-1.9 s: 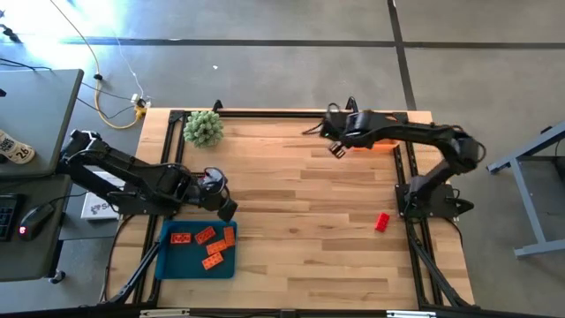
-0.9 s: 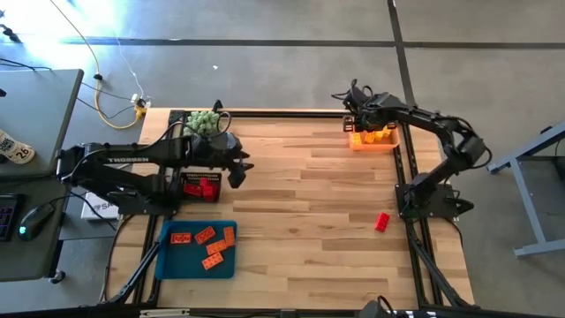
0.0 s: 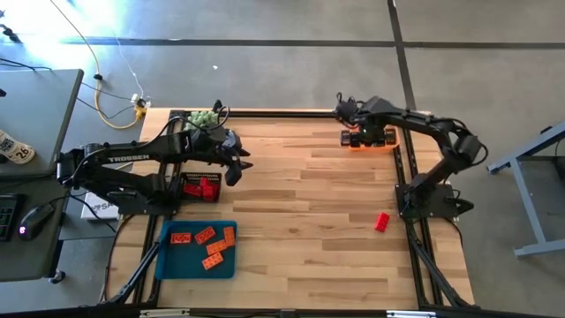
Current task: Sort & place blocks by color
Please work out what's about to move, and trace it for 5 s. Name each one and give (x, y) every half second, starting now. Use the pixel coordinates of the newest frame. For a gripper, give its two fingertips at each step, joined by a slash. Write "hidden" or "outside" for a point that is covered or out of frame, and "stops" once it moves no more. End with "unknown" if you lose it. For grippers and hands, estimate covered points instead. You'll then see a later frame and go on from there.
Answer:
red toy block: (382, 222) (382, 222) (382, 222) (382, 222) hidden hidden hidden (345, 205) (304, 192) (283, 178) (282, 169)
robot's left gripper: (250, 156)/(253, 165) (250, 155)/(253, 165) (250, 155)/(253, 164) (251, 155)/(254, 163) (251, 154)/(254, 163) (252, 154)/(255, 162) (252, 154)/(255, 162) (253, 163)/(256, 170) (256, 169)/(257, 176) (262, 173)/(262, 180) (267, 172)/(264, 178)
robot's right gripper: (361, 146)/(373, 146) (358, 166)/(371, 167) (369, 189)/(382, 191) (373, 210)/(386, 213) (376, 220)/(389, 222) (376, 221)/(389, 224) (371, 223)/(377, 224) (338, 209)/(344, 209) (303, 195)/(307, 193) (280, 182)/(283, 179) (278, 173)/(280, 170)

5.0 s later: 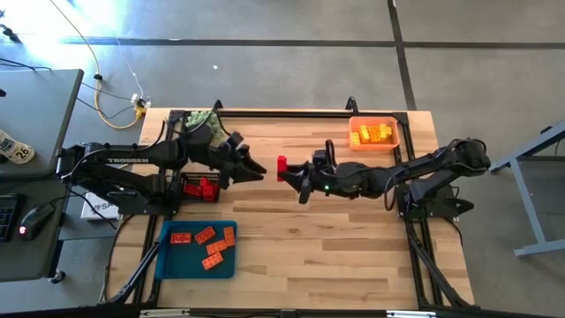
red toy block: (282, 169) (280, 167) (270, 166) (270, 164) (270, 164) (270, 164) (271, 164) (272, 162) (271, 158) (266, 164) (255, 178)
robot's left gripper: (267, 172)/(264, 178) (268, 163)/(265, 169) (269, 161)/(266, 167) (267, 157)/(263, 164) (269, 152)/(265, 159) (272, 151)/(268, 158) (277, 156)/(273, 162) (276, 156)/(274, 159) (276, 152)/(275, 156) (270, 156)/(270, 161) (259, 170)/(260, 176)
robot's right gripper: (278, 173)/(280, 170) (276, 171)/(277, 168) (266, 171)/(269, 166) (268, 165)/(271, 160) (267, 165)/(270, 161) (267, 169)/(270, 166) (267, 167)/(270, 163) (268, 167)/(271, 163) (272, 164)/(279, 156) (284, 149)/(291, 141) (289, 157)/(296, 146)

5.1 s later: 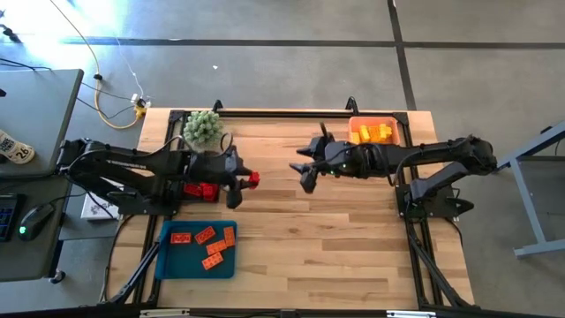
red toy block: (253, 180) (229, 178) (214, 186) (211, 185) (209, 181) (207, 180) (205, 184) stops
robot's left gripper: (258, 174)/(258, 180) (233, 173)/(235, 179) (209, 176)/(211, 182) (208, 173)/(209, 179) (203, 175)/(204, 180) (203, 171)/(204, 176) (203, 177)/(204, 182) (202, 180)/(204, 190) (202, 178)/(204, 190) (217, 157)/(220, 170) (213, 141)/(215, 155)
robot's right gripper: (290, 163)/(296, 151) (290, 169)/(296, 157) (292, 161)/(299, 148) (302, 135)/(310, 123) (310, 85)/(321, 74) (320, 69)/(332, 60) (314, 89)/(325, 78) (312, 99)/(323, 88) (311, 101)/(321, 90) (309, 105)/(317, 95) (310, 110)/(317, 102)

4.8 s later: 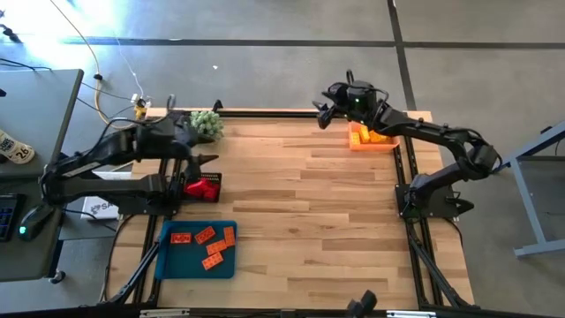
robot's left gripper: (216, 142)/(220, 156) (216, 149)/(217, 163) (221, 151)/(223, 165) (229, 164)/(228, 177) (230, 169)/(229, 182) (231, 173)/(229, 185) (227, 177)/(222, 191) (222, 169)/(220, 183) (220, 150)/(224, 161) (218, 145)/(223, 155) (218, 145)/(223, 156)
robot's right gripper: (313, 103)/(321, 95) (311, 111)/(318, 103) (326, 136)/(331, 128) (344, 157)/(347, 147) (343, 165)/(346, 155) (343, 162)/(347, 152) stops

